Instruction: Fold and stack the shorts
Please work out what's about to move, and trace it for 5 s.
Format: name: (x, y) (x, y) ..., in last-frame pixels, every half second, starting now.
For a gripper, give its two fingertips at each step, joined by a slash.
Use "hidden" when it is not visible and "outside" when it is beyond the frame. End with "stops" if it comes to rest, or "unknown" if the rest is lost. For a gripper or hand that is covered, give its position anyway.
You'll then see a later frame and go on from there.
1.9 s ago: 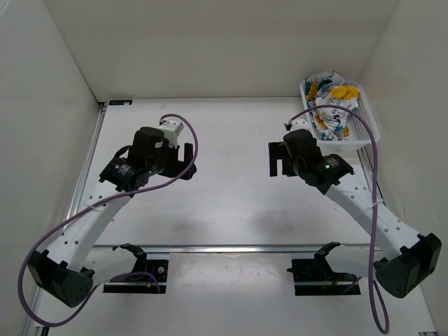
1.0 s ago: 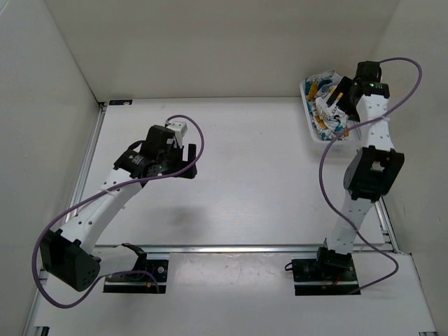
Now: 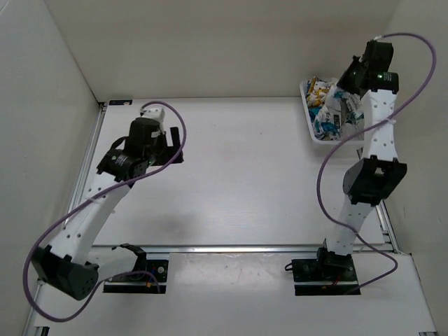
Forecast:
patterned shorts: (335, 109) (267, 157) (248, 189) (243, 197) (223, 161) (210, 123) (205, 162) (204, 170) (204, 170) (208, 166) (218, 153)
robot's left gripper: (156, 154)/(181, 152) (119, 153)/(144, 142) (155, 172)/(172, 168) (178, 201)/(197, 196) (193, 178)/(193, 178) (164, 82)/(165, 82) (234, 159)/(252, 161) (142, 173)/(160, 159) (142, 190)/(155, 176) (150, 177)/(150, 177) (141, 114)/(141, 114)
robot's right gripper: (338, 84)/(338, 84) (238, 120)/(248, 115) (258, 172)/(266, 171) (222, 221)/(242, 214) (232, 189)/(232, 189) (253, 96)/(253, 96) (294, 168)/(307, 172) (254, 193)/(270, 198) (234, 194)/(240, 196) (239, 189)/(239, 189) (255, 126)/(255, 126)

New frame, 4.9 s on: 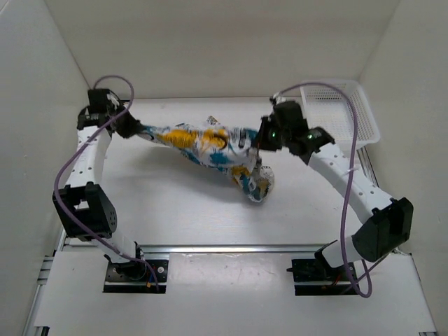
patterned shorts: (217, 150) (225, 165) (229, 175) (231, 179) (232, 178) (233, 177) (233, 176) (233, 176) (234, 172) (237, 152) (241, 140)
robot's left gripper: (144, 127)/(144, 127) (146, 140)/(147, 139) (148, 179)/(150, 178) (162, 194)/(177, 186) (170, 200)/(186, 194) (178, 196)/(178, 196) (176, 193)/(185, 190) (178, 195)/(186, 192) (182, 196)/(182, 196) (182, 120)/(182, 120) (163, 107)/(163, 107)
robot's right gripper: (252, 143)/(252, 143) (280, 157)/(280, 157) (305, 188)/(305, 188) (279, 210)/(292, 221) (279, 211)/(286, 219) (285, 211)/(285, 211) (288, 210)/(288, 210) (288, 210)/(288, 210) (289, 211)/(289, 211) (298, 136)/(298, 136) (301, 121)/(301, 121)

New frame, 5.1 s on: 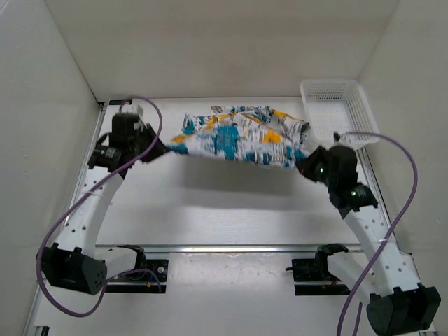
patterned shorts: (242, 136) (243, 160) (243, 159) (243, 156) (244, 152) (244, 157) (244, 160) (245, 159) (249, 157) (247, 162) (244, 167)
robot's left gripper: (164, 151)/(169, 149) (161, 205)/(176, 193) (171, 212)/(184, 202) (181, 194)/(181, 194) (179, 169)/(179, 169) (172, 178)/(190, 169) (188, 201)/(189, 200) (190, 200)/(203, 195) (193, 187)/(193, 187) (184, 184)/(184, 184) (178, 200)/(178, 200)
robot's right gripper: (297, 162)/(299, 163) (295, 208)/(306, 219) (294, 203)/(302, 212) (297, 195)/(297, 195) (303, 189)/(303, 189) (304, 197)/(304, 197) (304, 198)/(304, 198) (304, 198)/(304, 198) (302, 199)/(302, 199) (295, 210)/(295, 210) (293, 216)/(299, 222)

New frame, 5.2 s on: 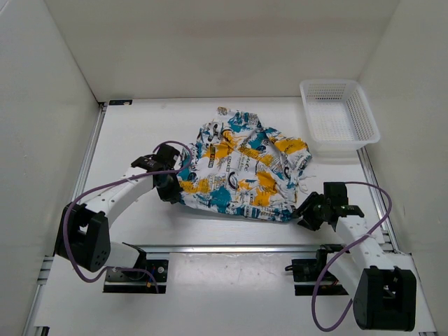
patterned shorts: (244, 169) (246, 157) (252, 133) (217, 168) (215, 186) (216, 173) (219, 172) (226, 182) (230, 185) (228, 186) (221, 180)
robot's left gripper: (178, 199)/(178, 199) (178, 165)/(178, 165) (134, 98)/(134, 98) (48, 119)/(48, 119) (151, 81)/(151, 81) (170, 98)/(170, 98) (161, 102)/(161, 102) (182, 171)/(182, 171) (186, 211)/(209, 205) (172, 212)/(192, 201) (190, 210)/(190, 210)
robot's right gripper: (292, 214)/(299, 222) (304, 178)/(304, 178) (332, 114)/(332, 114) (346, 143)/(346, 143) (303, 136)/(303, 136) (280, 135)/(280, 135) (276, 128)/(276, 128) (292, 150)/(292, 150) (294, 165)/(304, 171) (298, 169)/(313, 176) (296, 170)/(313, 178)

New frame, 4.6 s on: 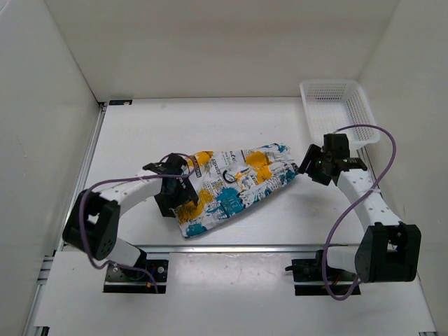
patterned shorts: (228, 186) (218, 178) (211, 171) (210, 173) (215, 186) (220, 191) (222, 188) (222, 183) (212, 182) (205, 184) (202, 184)
robot's left gripper: (176, 215)/(195, 205) (180, 203)/(180, 203) (168, 171)/(168, 171) (162, 173)/(162, 173) (161, 197)/(181, 188) (171, 186)/(174, 184) (176, 188)/(176, 188) (168, 184)/(168, 184) (171, 189)/(171, 189) (171, 188)/(171, 188) (160, 188)/(172, 180)
robot's right gripper: (298, 171)/(313, 178) (294, 170)/(310, 178) (268, 176)/(286, 182) (268, 176)/(268, 176) (278, 196)/(296, 201) (278, 197)/(288, 200) (286, 192)/(286, 192) (278, 160)/(278, 160) (245, 153)/(245, 153) (200, 170)/(200, 170) (179, 176)/(194, 172)

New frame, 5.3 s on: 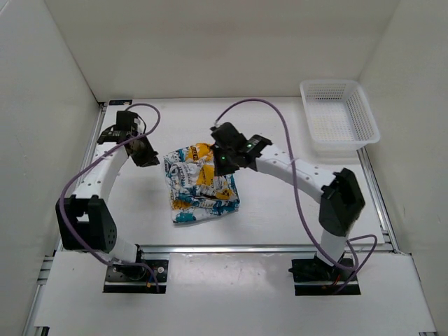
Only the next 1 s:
robot's left gripper: (158, 163)/(159, 162) (179, 174)/(179, 174) (167, 142)/(178, 139)
robot's right gripper: (215, 174)/(215, 174) (225, 189)/(225, 189) (235, 154)/(260, 153)

